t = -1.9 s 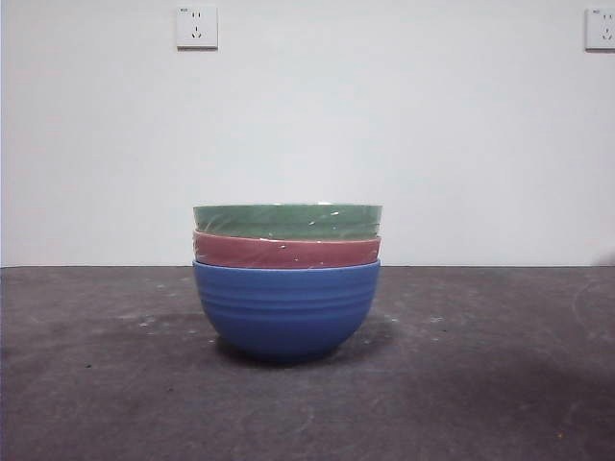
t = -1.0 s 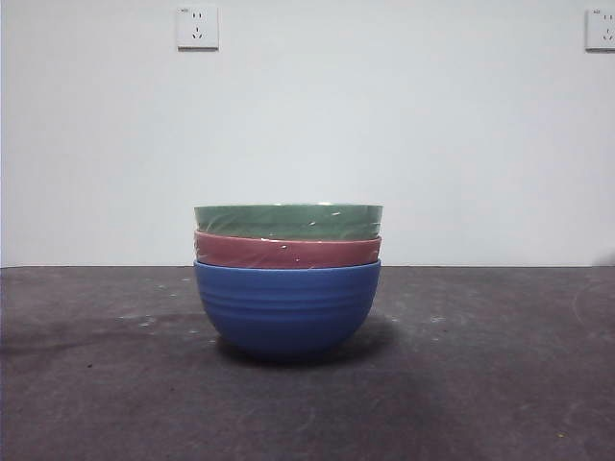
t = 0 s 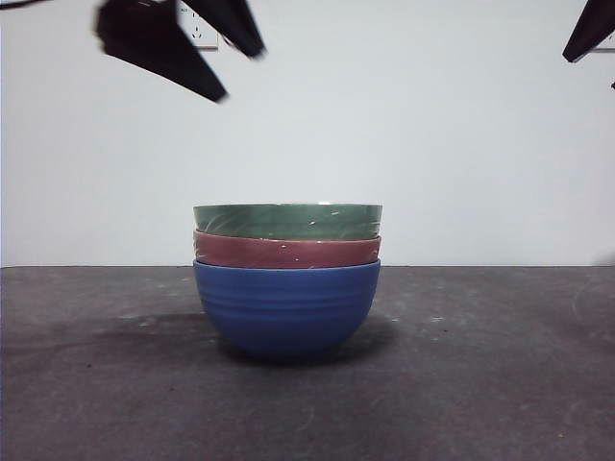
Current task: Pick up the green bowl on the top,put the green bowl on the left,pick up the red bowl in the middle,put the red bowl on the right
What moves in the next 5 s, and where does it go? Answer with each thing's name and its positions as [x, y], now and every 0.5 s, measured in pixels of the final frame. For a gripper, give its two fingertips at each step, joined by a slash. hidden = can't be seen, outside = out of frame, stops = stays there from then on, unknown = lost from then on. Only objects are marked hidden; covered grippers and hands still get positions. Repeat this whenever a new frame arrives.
green bowl: [288, 255] [288, 255] [288, 254] [280, 251] [270, 180] [96, 130] [69, 315] stops
red bowl: [287, 281] [287, 281] [287, 281] [279, 280] [280, 279] [280, 279] [280, 279] [280, 279] [280, 279] [280, 279] [277, 268]
blue bowl: [287, 308] [287, 308] [287, 308] [279, 306] [280, 308] [280, 308] [280, 308] [280, 308] [280, 308] [280, 308] [275, 299]
left gripper: [222, 98]/[258, 54] [281, 208]/[307, 198] [292, 220]/[305, 220] [291, 217]/[302, 218] [290, 142]/[300, 144] [126, 95]/[136, 97] [105, 282]/[116, 286] [74, 141]/[118, 131] outside outside outside
right gripper: [568, 60]/[612, 86] [568, 60]/[612, 86] [568, 60]/[612, 86] [568, 60]/[612, 86] [568, 60]/[612, 86] [568, 60]/[612, 86] [562, 58]/[606, 86] [420, 25]/[458, 67] [244, 135]/[287, 158] [200, 241]/[221, 240] [208, 239]/[219, 234]

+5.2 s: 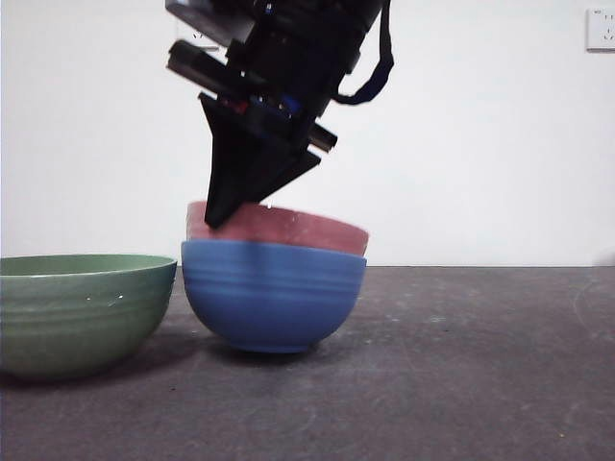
red bowl: [275, 261] [360, 263] [470, 297] [489, 308] stops
right gripper: [211, 226]/[222, 222] [294, 232]/[304, 228] [399, 277]/[407, 272] [407, 201]/[427, 200] [398, 61]/[432, 68] outside outside outside outside outside outside

